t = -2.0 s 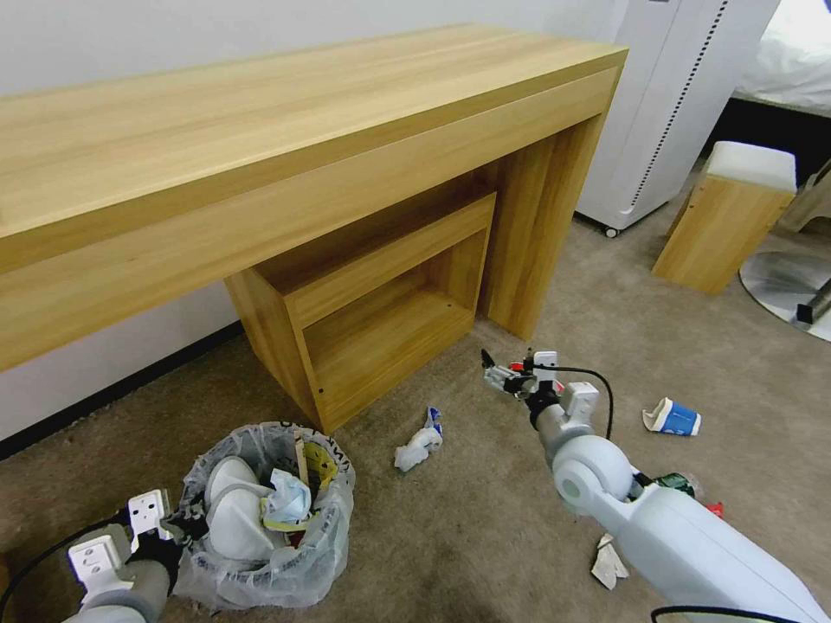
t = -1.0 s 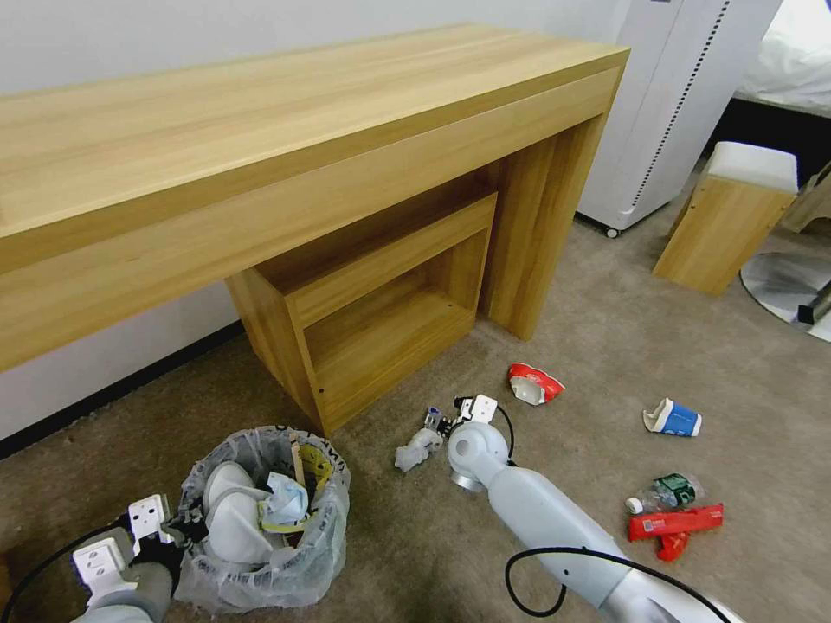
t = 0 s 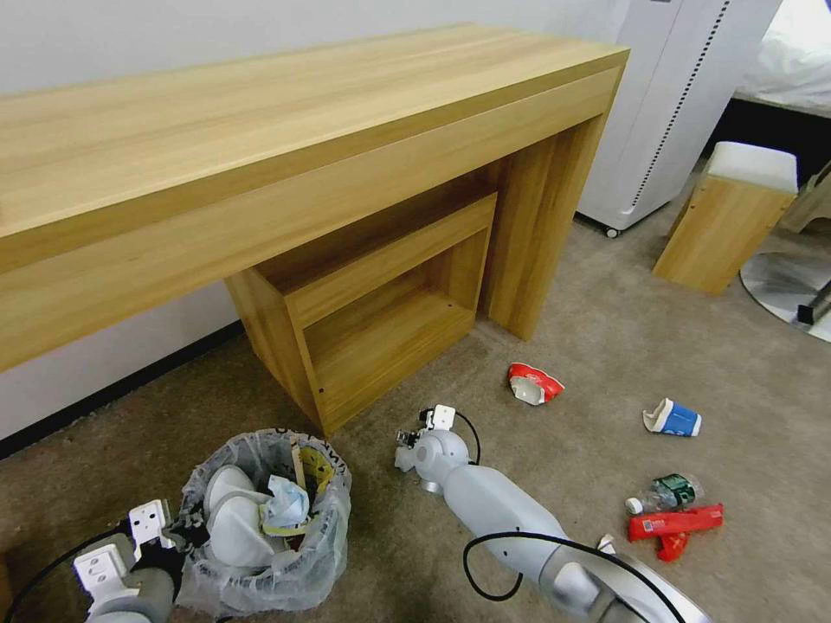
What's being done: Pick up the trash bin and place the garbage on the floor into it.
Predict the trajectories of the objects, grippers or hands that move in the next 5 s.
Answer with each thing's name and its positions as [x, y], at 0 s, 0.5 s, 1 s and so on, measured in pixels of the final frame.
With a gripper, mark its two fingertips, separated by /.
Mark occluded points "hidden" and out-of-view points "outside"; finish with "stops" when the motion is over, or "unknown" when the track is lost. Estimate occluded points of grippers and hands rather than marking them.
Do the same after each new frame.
trash bin with plastic liner: [264, 522] [266, 518] [269, 514] [270, 509] [271, 504] [271, 501] [272, 498] [273, 495] stops
white and blue plastic wrapper: [419, 441] [427, 442] [426, 435] [385, 395] [344, 356] [299, 399] [283, 450] [281, 465] [278, 470] [282, 467] [287, 466]
robot's left gripper: [201, 505]/[201, 505] [203, 502]/[204, 502] [206, 501]/[207, 500] [204, 499]/[204, 499] [206, 493]/[207, 492] [208, 484]/[209, 484] [208, 484]/[209, 483] stops
robot's right gripper: [440, 444]/[405, 435] [436, 448]/[418, 444] [449, 444]/[448, 444] [454, 391]/[454, 391] [376, 328]/[376, 328] [297, 427]/[297, 428] [296, 461]/[296, 461] [295, 468]/[294, 468] [291, 472]/[288, 477] [301, 454]/[279, 488] [320, 452]/[286, 506]

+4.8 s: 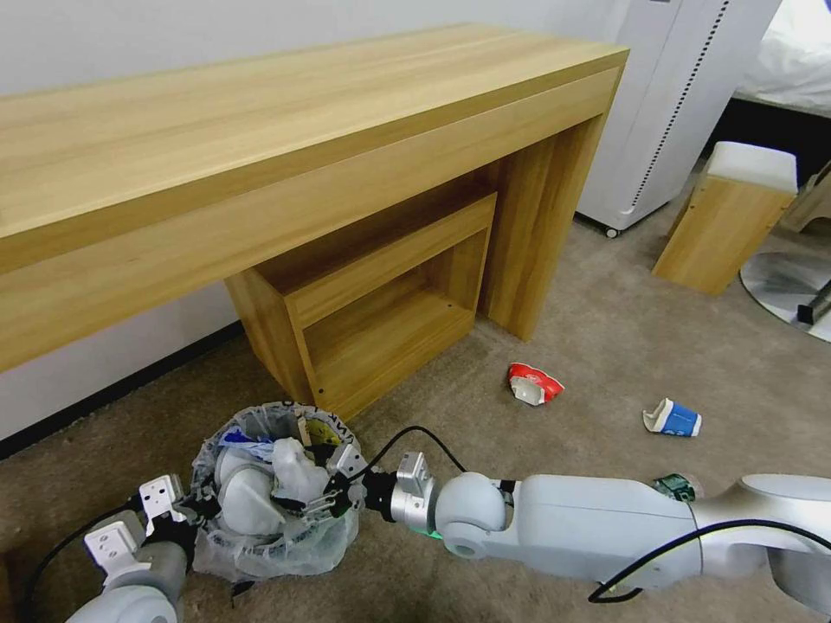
trash bin with plastic liner: [275, 492] [278, 492] [275, 494] [275, 497] [273, 497] [274, 498] [274, 499] [273, 501] [273, 504] stops
white and blue plastic wrapper: [286, 465] [290, 467] [290, 472] [290, 475] [288, 476] [288, 477] [288, 479] [288, 480] [287, 483] stops
crumpled white paper: [609, 562] [609, 562] [609, 562] [609, 562] [609, 562] [602, 557] [572, 537] [547, 522] [531, 515] [520, 510] [512, 507]
red snack wrapper: hidden hidden hidden [675, 527] [675, 527] [664, 523] [625, 499] [593, 478] [574, 466] [563, 459] [553, 453]
plastic bottle with green label: [666, 493] [666, 493] hidden hidden [666, 493] [656, 489] [618, 468] [586, 449] [565, 438] [553, 433] [542, 429]
robot's right gripper: [311, 450]/[277, 502] [315, 426]/[275, 477] [401, 308]/[354, 332] [482, 287]/[434, 296] [563, 276]/[513, 275] [606, 299]/[552, 296] [601, 302]/[547, 300] [600, 303]/[547, 302] [609, 306]/[556, 304] [619, 310]/[564, 307] [621, 314]/[566, 311]

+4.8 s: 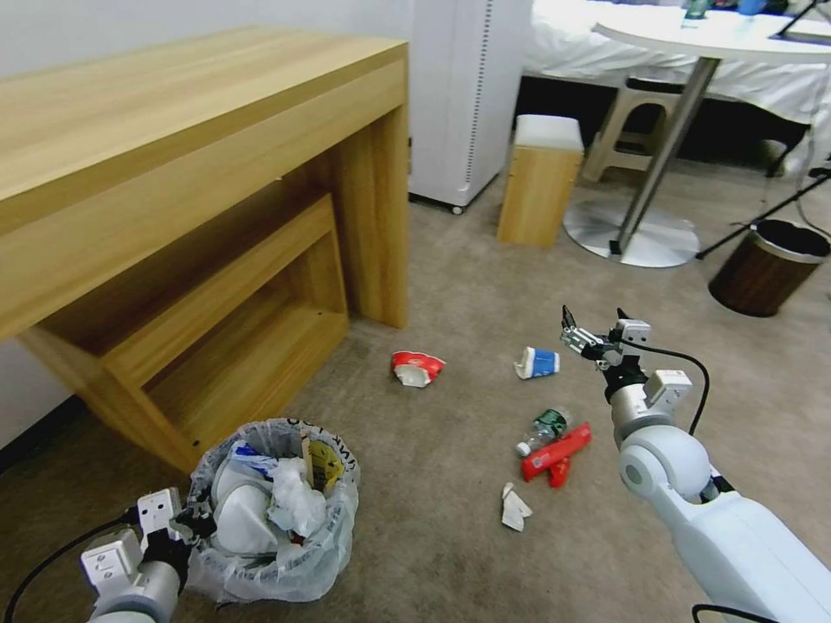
crumpled white paper: [514, 507] [508, 505] [504, 504] [504, 504] [504, 504] [499, 503] [495, 502] [509, 507] [513, 448] [409, 402] [317, 411]
robot's right gripper: [620, 311]/[565, 308] [620, 344]/[568, 335] [587, 450]/[541, 433] [530, 498]/[488, 484] [506, 507]/[464, 497] [519, 512]/[475, 503] [511, 517]/[483, 511] [510, 513]/[507, 512] [510, 446]/[510, 446] [400, 343]/[400, 343] [312, 417]/[312, 417]

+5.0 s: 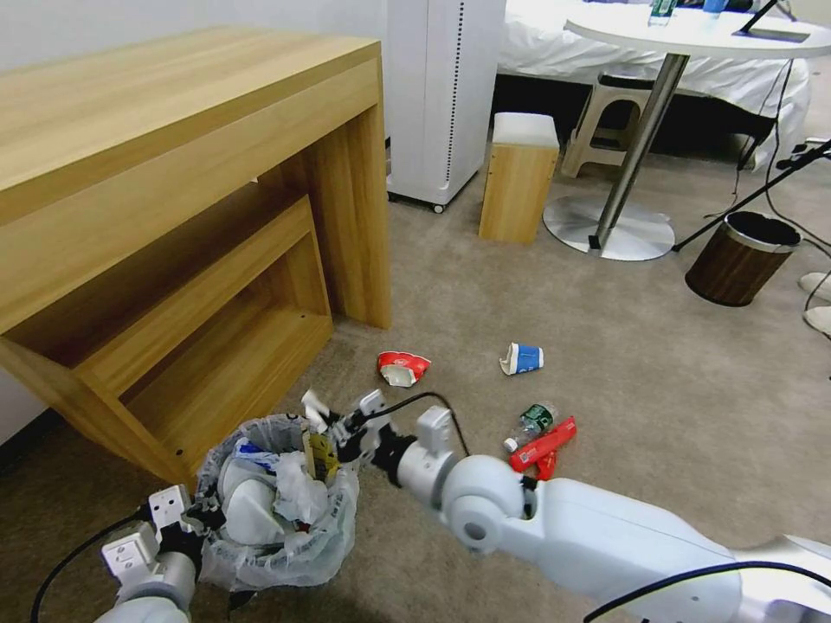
crumpled white paper: [317, 411] [283, 459] [277, 480] [278, 494] [278, 503] [276, 506] [271, 503] stops
red snack wrapper: [543, 449] [543, 449] [543, 449] [543, 449] [543, 449] [543, 449] [543, 449] [539, 448] [533, 445] [527, 443] [520, 441]
plastic bottle with green label: [531, 426] [531, 426] [531, 426] [531, 426] [531, 426] [531, 426] hidden hidden hidden [513, 421] [507, 419]
robot's right gripper: [312, 417]/[312, 417] [277, 469]/[277, 469] [283, 496]/[282, 496] [294, 497]/[288, 500] [311, 469]/[275, 488] [319, 401]/[262, 422] [423, 295]/[370, 295] [546, 242]/[496, 229] [629, 294]/[576, 279] [655, 314]/[600, 299] [651, 314]/[596, 299]

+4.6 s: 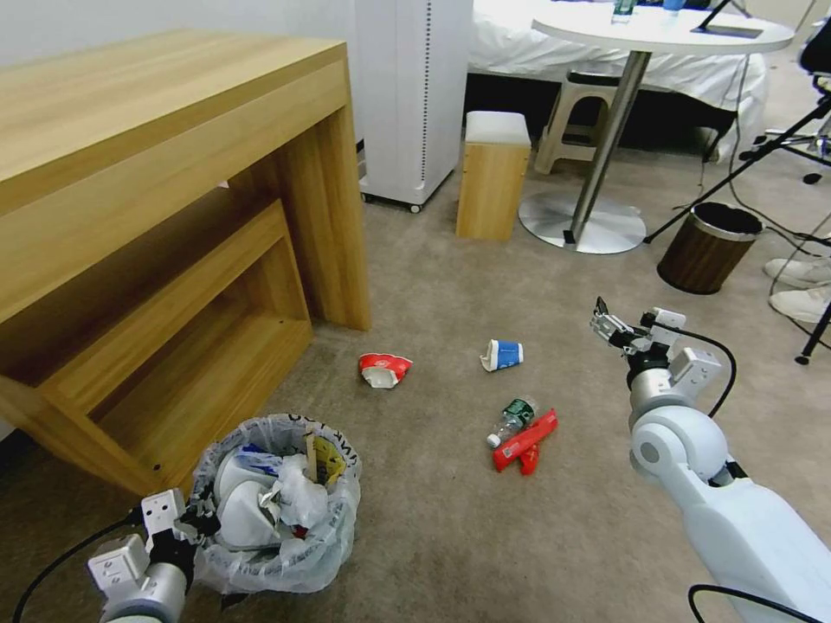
red snack wrapper: [526, 443] [519, 441] [512, 439] [516, 457] [518, 467] [518, 467] [518, 467] [518, 467] [518, 467] [517, 462] [510, 438]
plastic bottle with green label: [513, 421] [506, 419] [499, 417] [502, 434] [504, 444] [504, 444] [504, 444] [504, 444] [504, 444] [503, 444] [497, 443]
robot's right gripper: [655, 315]/[600, 299] [649, 314]/[594, 299] [640, 321]/[589, 306] [636, 321]/[585, 307] [627, 329]/[576, 313] [566, 407]/[526, 383] [548, 472]/[509, 446] [532, 477]/[494, 454] [533, 490]/[495, 468] [530, 486]/[499, 470] [525, 480]/[515, 476]

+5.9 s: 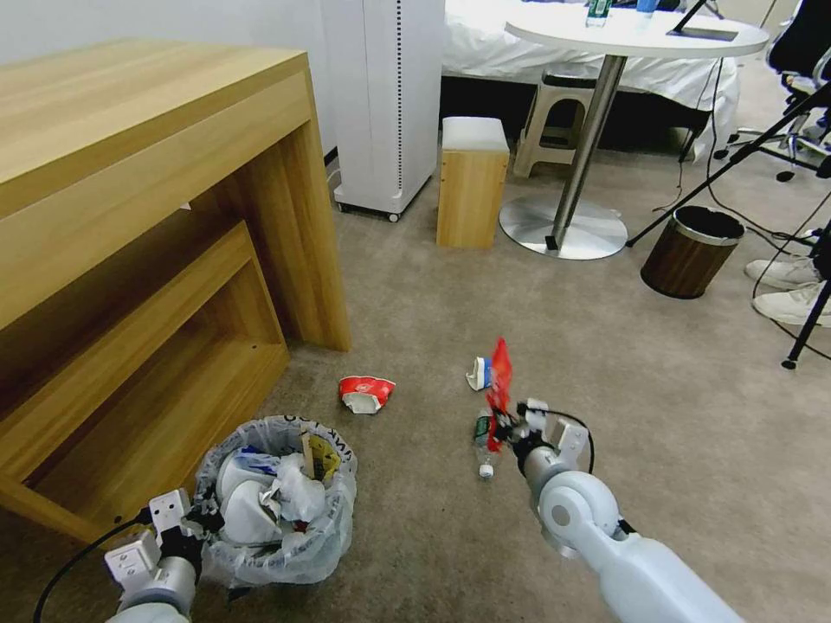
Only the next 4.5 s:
red snack wrapper: [499, 393] [389, 389] [306, 401] [274, 432] [264, 449] [267, 457] [269, 466] stops
robot's right gripper: [498, 412]/[498, 412] [384, 346]/[383, 346] [319, 435]/[319, 435] [297, 454]/[297, 454] [282, 477]/[282, 478] [296, 478]/[292, 483] [299, 455]/[272, 487] [333, 388]/[282, 420] [448, 285]/[397, 287] [580, 289]/[533, 273]

